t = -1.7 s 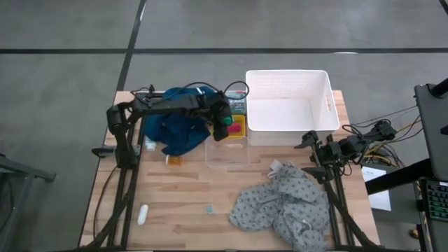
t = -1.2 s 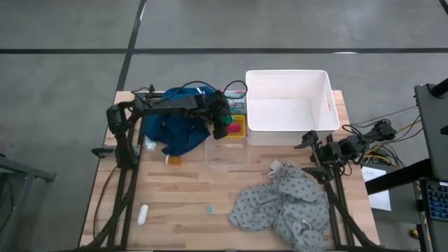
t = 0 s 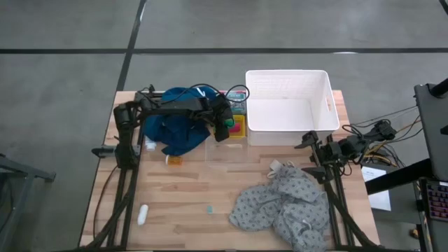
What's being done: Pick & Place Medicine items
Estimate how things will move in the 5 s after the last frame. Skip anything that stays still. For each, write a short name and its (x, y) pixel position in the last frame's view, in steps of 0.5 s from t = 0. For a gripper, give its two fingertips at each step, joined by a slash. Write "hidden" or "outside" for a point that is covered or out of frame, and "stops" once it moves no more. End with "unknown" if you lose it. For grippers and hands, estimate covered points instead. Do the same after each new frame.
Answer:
robot's left gripper: (225, 122)/(227, 130) (225, 121)/(228, 130) (229, 115)/(232, 125) (225, 120)/(229, 130) (205, 132)/(212, 141) (198, 138)/(207, 147) (189, 152)/(199, 159) (177, 172)/(188, 179) (162, 196)/(175, 200) (149, 211)/(162, 214) (140, 218)/(153, 220)

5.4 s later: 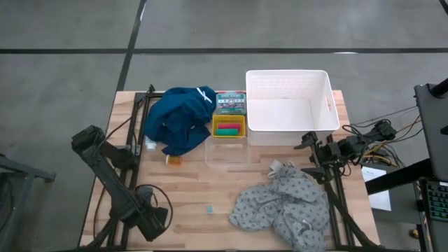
robot's left gripper: (135, 214)/(148, 217) (134, 213)/(146, 217) (137, 210)/(149, 214) (139, 208)/(150, 212) (140, 208)/(150, 211) (141, 208)/(151, 211) (141, 209)/(151, 212) (142, 209)/(149, 212) (142, 210)/(148, 212) (144, 211)/(150, 213) (148, 211)/(154, 212)

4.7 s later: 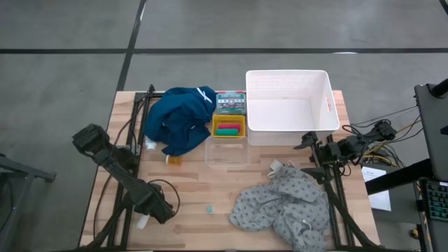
white gauze roll: (144, 220) (155, 216) (170, 197) (189, 177) (193, 165) (194, 146) (201, 128) (211, 118) (216, 116) (221, 117) (226, 119)
robot's left gripper: (145, 212)/(150, 214) (157, 206)/(163, 207) (178, 187)/(183, 189) (191, 170)/(194, 174) (193, 158)/(197, 162) (193, 140)/(198, 143) (199, 122)/(204, 125) (211, 113)/(215, 117) (217, 110)/(221, 114) (222, 113)/(224, 118) (229, 114)/(231, 119)

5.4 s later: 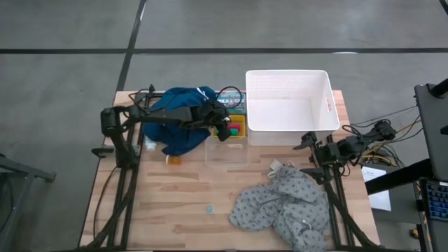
robot's left gripper: (226, 117)/(229, 121) (226, 119)/(229, 123) (226, 120)/(229, 125) (225, 118)/(230, 126) (225, 117)/(230, 125) (224, 114)/(229, 123) (219, 116)/(225, 126) (210, 122)/(216, 133) (195, 133)/(201, 143) (180, 143)/(184, 154) (175, 150)/(175, 161)

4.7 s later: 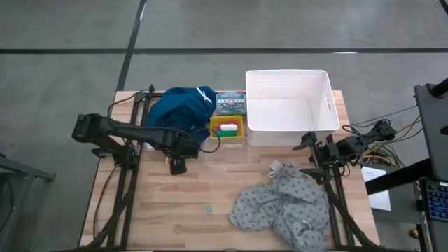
orange pill bottle: (174, 160) hidden hidden hidden hidden hidden hidden hidden (201, 150) (207, 146) (218, 141)
robot's left gripper: (177, 147)/(179, 158) (175, 150)/(176, 160) (179, 152)/(178, 162) (178, 156)/(177, 167) (176, 157)/(175, 168) (177, 158)/(176, 167) (178, 158)/(177, 167) (185, 157)/(185, 165) (200, 149)/(200, 158) (213, 138)/(214, 148) (223, 132)/(225, 141)

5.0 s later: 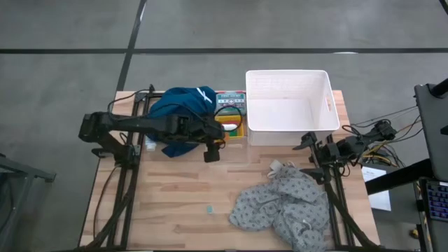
robot's left gripper: (223, 132)/(225, 141) (226, 135)/(227, 144) (222, 139)/(223, 147) (222, 142)/(222, 150) (221, 142)/(222, 152) (221, 141)/(222, 152) (222, 139)/(223, 151) (220, 134)/(224, 146) (202, 135)/(209, 144) (186, 137)/(196, 144) (173, 142)/(185, 146)

